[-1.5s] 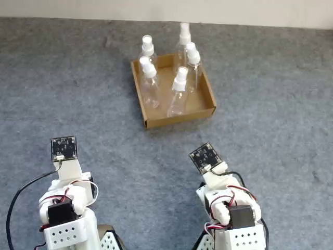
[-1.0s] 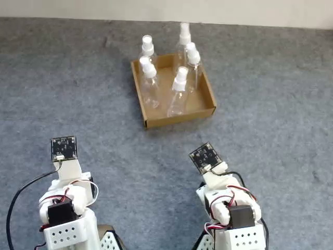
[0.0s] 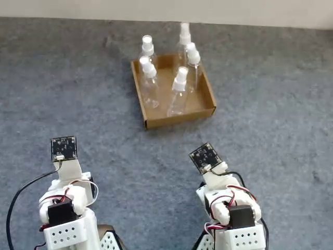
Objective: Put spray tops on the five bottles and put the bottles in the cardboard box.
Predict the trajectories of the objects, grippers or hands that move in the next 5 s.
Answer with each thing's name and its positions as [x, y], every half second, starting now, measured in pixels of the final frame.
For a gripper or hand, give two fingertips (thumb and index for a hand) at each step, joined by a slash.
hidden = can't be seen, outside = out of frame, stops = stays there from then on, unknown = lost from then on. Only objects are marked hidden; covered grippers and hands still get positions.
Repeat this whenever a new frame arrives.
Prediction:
clear plastic bottle: [151, 91] hidden hidden hidden [137, 164] [133, 151] [129, 139] stops
clear plastic bottle: [149, 69] hidden hidden hidden hidden hidden [180, 81] [170, 82] hidden [165, 44] hidden
clear plastic bottle: [182, 59] [183, 56] [184, 54] [182, 61] [166, 103] [176, 104] [186, 104] hidden [172, 108] [170, 100] [166, 89]
clear plastic bottle: [177, 102] hidden hidden hidden [148, 174] hidden hidden [160, 165] stops
clear plastic bottle: [193, 77] [194, 73] [195, 70] [195, 76] [186, 119] [192, 122] [198, 125] hidden hidden [227, 152] [219, 149]
white spray top with tube: [148, 53] hidden hidden hidden hidden hidden hidden hidden [93, 108] stops
white spray top with tube: [150, 76] hidden hidden hidden hidden hidden hidden [85, 128] [83, 131] stops
white spray top with tube: [178, 87] hidden hidden hidden hidden hidden hidden [101, 124] [113, 131] stops
white spray top with tube: [185, 43] [190, 39] [195, 35] [196, 39] [182, 80] [197, 73] [213, 67] hidden [255, 134] [255, 139] hidden
white spray top with tube: [194, 62] [199, 53] [204, 44] [205, 47] [193, 93] [208, 86] [224, 79] [262, 107] hidden [271, 137] [271, 138]
hand on the left: outside outside outside [155, 58]/[142, 52] [136, 125]/[122, 128] [133, 85]/[118, 85] [130, 44]/[114, 42] [96, 107]/[88, 114] [188, 66]/[169, 68] [183, 65]/[157, 51] [175, 113]/[150, 91]
hand on the right: outside outside outside [191, 37]/[197, 19] [175, 79]/[177, 60] [193, 70]/[194, 55] [211, 62]/[210, 50] outside [253, 118]/[257, 109] [248, 130]/[241, 120] [224, 134]/[209, 128]

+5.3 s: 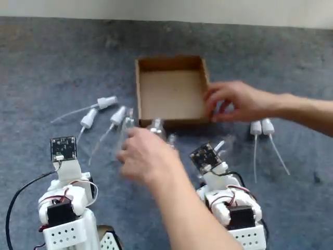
clear plastic bottle: [148, 146] [138, 154] [134, 157] stops
clear plastic bottle: [162, 164] [173, 167] [177, 168] stops
hand on the left: [169, 146]/[133, 130] [158, 142]/[130, 124] outside outside outside outside outside outside outside outside outside
hand on the right: [214, 119]/[207, 110] [226, 135]/[220, 125] outside outside outside outside outside outside outside outside outside

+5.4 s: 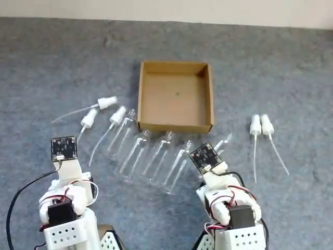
left gripper: [67, 152]/[72, 152] [67, 152]/[72, 152] [67, 152]/[72, 152] [67, 152]/[72, 152] [67, 152]/[72, 152] [67, 152]/[72, 152] [67, 152]/[72, 152] [67, 152]/[72, 152] [66, 152]/[71, 151] [69, 152]/[74, 153] [74, 154]/[80, 156]
right gripper: [201, 161]/[206, 159] [201, 161]/[206, 159] [201, 161]/[206, 159] [201, 161]/[206, 159] [201, 161]/[206, 159] [201, 161]/[206, 159] [201, 161]/[206, 159] [201, 161]/[206, 159] [201, 161]/[206, 159] [205, 160]/[210, 158] [218, 154]/[225, 153]

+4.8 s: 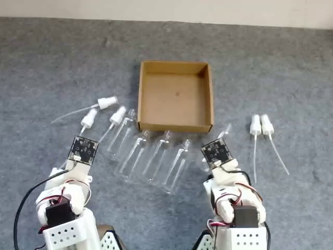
clear plastic bottle: [216, 148] [221, 152] [222, 154] [223, 155] hidden [300, 136] [292, 148] hidden [296, 154] stops
right gripper: [210, 158]/[215, 156] [230, 148]/[239, 147] [217, 147]/[237, 145] [213, 148]/[233, 147] [240, 138]/[259, 140] [295, 142]/[311, 141] [288, 151]/[305, 147] [281, 130]/[300, 131] [251, 119]/[269, 121] [248, 125]/[264, 125] [238, 117]/[250, 117]

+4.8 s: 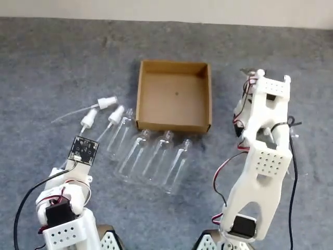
white spray top with tube: hidden hidden hidden hidden [224, 134] [205, 159] [169, 156] [175, 155] [150, 148] [102, 139] [92, 138]
left gripper: [74, 154]/[80, 156] [74, 154]/[80, 156] [74, 154]/[80, 156] [74, 154]/[80, 156] [74, 154]/[80, 156] [74, 154]/[80, 156] [74, 154]/[80, 156] [66, 155]/[71, 156] [55, 157]/[60, 158] [55, 160]/[60, 161] [59, 160]/[65, 162]
right gripper: [247, 129]/[261, 128] [225, 100]/[234, 102] [228, 109]/[238, 111] [230, 116]/[239, 118] [225, 121]/[235, 123] [205, 142]/[214, 143] [165, 140]/[174, 138] [171, 139]/[181, 138] [146, 133]/[156, 132] [100, 125]/[110, 125] [132, 107]/[144, 105]

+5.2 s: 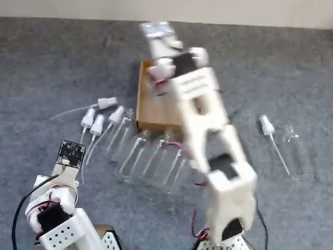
white spray top with tube: [272, 138] hidden hidden hidden hidden [108, 128] [104, 145] [102, 154] stops
right gripper: [160, 95]/[174, 93] [193, 106]/[207, 104] [226, 117]/[239, 115] [259, 128]/[272, 127] [201, 97]/[211, 96] [122, 108]/[132, 109] [102, 127]/[115, 129] [133, 117]/[148, 116] [226, 126]/[242, 126] [276, 143]/[295, 144] [282, 150]/[303, 149]

